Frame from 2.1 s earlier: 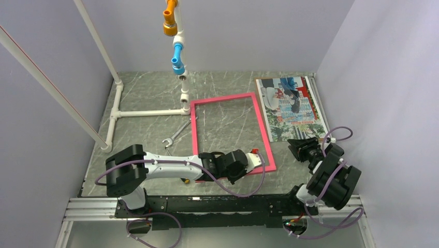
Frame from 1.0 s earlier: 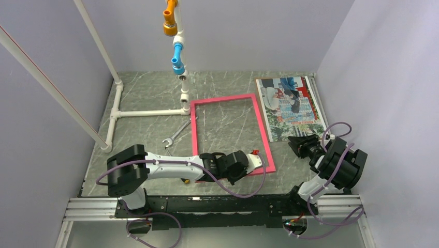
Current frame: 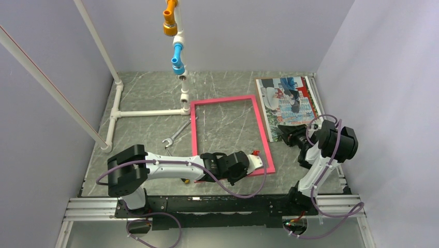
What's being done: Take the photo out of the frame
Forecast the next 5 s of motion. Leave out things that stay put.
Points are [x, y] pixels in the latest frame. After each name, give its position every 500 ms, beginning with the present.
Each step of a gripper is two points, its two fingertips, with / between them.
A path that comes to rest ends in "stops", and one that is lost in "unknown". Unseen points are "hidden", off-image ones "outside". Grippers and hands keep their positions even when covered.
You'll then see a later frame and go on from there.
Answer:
robot's left gripper: [239, 173]/[241, 176] [240, 173]/[241, 175] [240, 172]/[241, 175] [238, 173]/[240, 176] [236, 176]/[237, 179] [235, 177]/[238, 182] [239, 167]/[245, 175] [259, 139]/[269, 148] [259, 128]/[270, 136] [259, 118]/[269, 126] [262, 120]/[271, 129]
robot's right gripper: [278, 125]/[278, 129] [281, 123]/[281, 123] [297, 127]/[297, 127] [301, 136]/[301, 136] [301, 132]/[301, 132] [298, 132]/[298, 132] [296, 130]/[296, 130] [286, 125]/[288, 131] [284, 125]/[286, 131] [282, 127]/[283, 131] [288, 122]/[293, 135]

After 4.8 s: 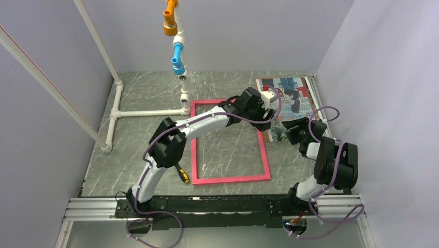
robot's left gripper: [261, 119]/[270, 128] [265, 122]/[273, 130] [267, 128]/[274, 134] [263, 125]/[270, 127] [267, 126]/[273, 128] [267, 125]/[272, 125] [267, 124]/[272, 124] [267, 124]/[272, 124] [266, 124]/[272, 124] [265, 125]/[273, 128] [271, 128]/[277, 138]
robot's right gripper: [283, 122]/[286, 132] [309, 130]/[314, 144] [319, 140]/[323, 153] [325, 134]/[329, 148] [325, 131]/[328, 142] [324, 126]/[326, 137] [324, 122]/[325, 133] [322, 122]/[323, 131] [320, 128]/[320, 128] [320, 131]/[320, 131] [324, 131]/[324, 132]

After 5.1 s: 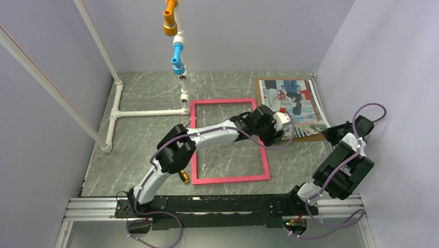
robot's left gripper: [272, 132]/[277, 142] [276, 135]/[278, 146] [275, 135]/[276, 139] [277, 138]/[277, 138] [276, 138]/[276, 138] [276, 137]/[276, 137] [277, 138]/[277, 138] [276, 140]/[276, 140] [272, 140]/[274, 146] [252, 129]/[256, 135] [230, 121]/[234, 128]
robot's right gripper: [323, 132]/[323, 132] [322, 132]/[322, 132] [322, 132]/[322, 132] [319, 129]/[320, 132] [302, 134]/[304, 140] [296, 135]/[297, 142] [293, 134]/[294, 139] [292, 136]/[293, 137] [298, 136]/[298, 136] [297, 138]/[297, 139] [305, 135]/[305, 135]

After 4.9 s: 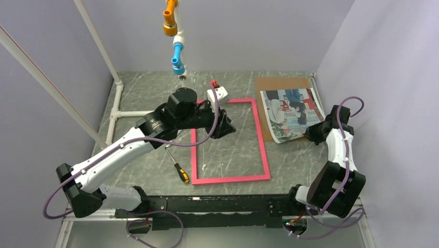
colourful printed photo: [293, 114] [299, 120] [311, 119] [317, 82] [300, 65] [288, 84] [283, 102] [287, 104] stops
clear plastic sheet: [293, 114] [299, 120] [311, 119] [316, 88] [292, 84] [299, 103] [286, 104] stops
robot's left gripper: [231, 122]/[236, 129] [225, 126]/[229, 133] [221, 124]/[226, 131] [216, 121]/[221, 127] [210, 116]/[215, 121] [209, 115]/[215, 120] [209, 115]/[215, 120] [210, 116]/[215, 121] [210, 116]/[215, 121] [204, 116]/[211, 121] [159, 114]/[179, 125]
robot's right gripper: [305, 135]/[305, 135] [313, 129]/[313, 129] [331, 106]/[331, 106] [327, 69]/[327, 69] [306, 53]/[306, 53] [302, 94]/[302, 95] [303, 123]/[304, 123] [304, 124]/[304, 124] [297, 128]/[300, 135] [279, 125]/[289, 136] [277, 124]/[295, 129]

